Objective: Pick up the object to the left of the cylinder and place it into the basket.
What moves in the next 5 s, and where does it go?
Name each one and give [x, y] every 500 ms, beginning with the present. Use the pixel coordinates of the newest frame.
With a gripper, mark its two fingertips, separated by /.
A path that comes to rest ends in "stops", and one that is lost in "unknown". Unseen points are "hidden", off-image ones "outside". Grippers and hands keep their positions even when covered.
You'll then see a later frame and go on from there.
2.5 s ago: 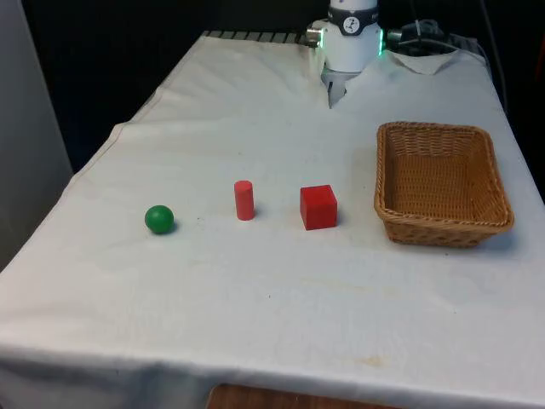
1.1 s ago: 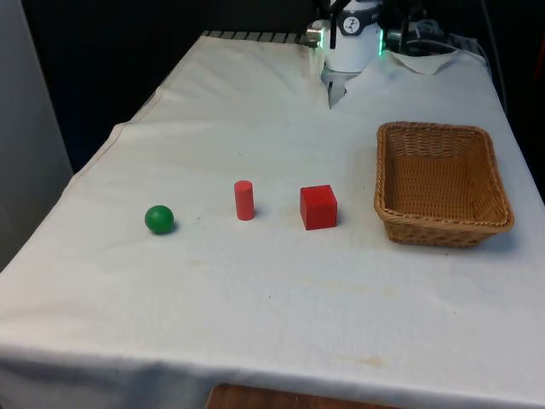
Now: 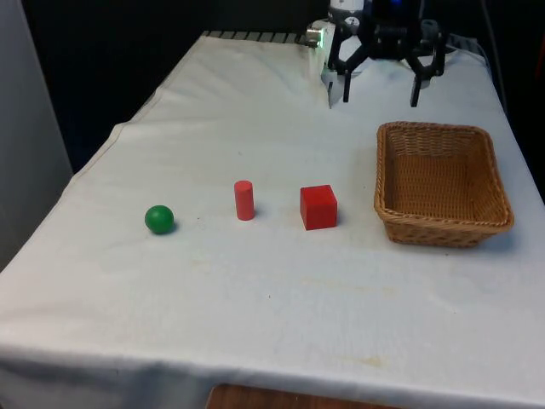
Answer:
red cube: [318, 207] [318, 207] [318, 207] [318, 207] [318, 207] [318, 207] [318, 207] [318, 207] [313, 206] [310, 199] [311, 187]
black two-finger gripper: [346, 101]/[414, 106] [334, 122]/[400, 128] [322, 142]/[386, 150] [310, 163]/[372, 172] [300, 176]/[360, 187] [294, 187]/[354, 200] [291, 195]/[349, 208] [286, 200]/[344, 214] [289, 208]/[331, 220] [290, 205]/[326, 215] [290, 194]/[328, 203]

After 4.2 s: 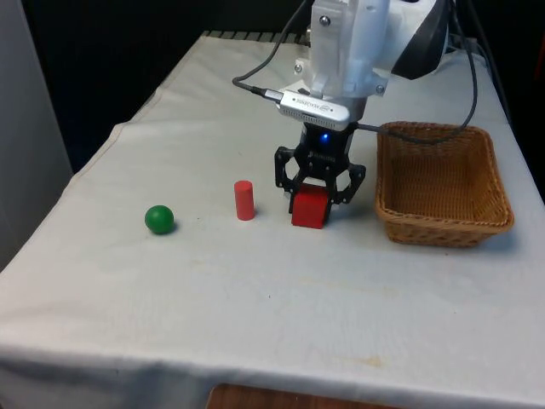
red cube: [310, 206] [310, 194] [311, 181] [321, 162] [343, 150] [371, 143] [403, 139] [427, 149] [430, 165] [425, 177] [422, 181]
black two-finger gripper: [290, 212]/[325, 222] [290, 201]/[327, 210] [291, 188]/[329, 197] [300, 170]/[339, 178] [322, 160]/[361, 166] [350, 153]/[390, 158] [383, 150]/[423, 154] [407, 159]/[447, 162] [410, 175]/[448, 179] [404, 181]/[451, 186] [397, 170]/[460, 173]

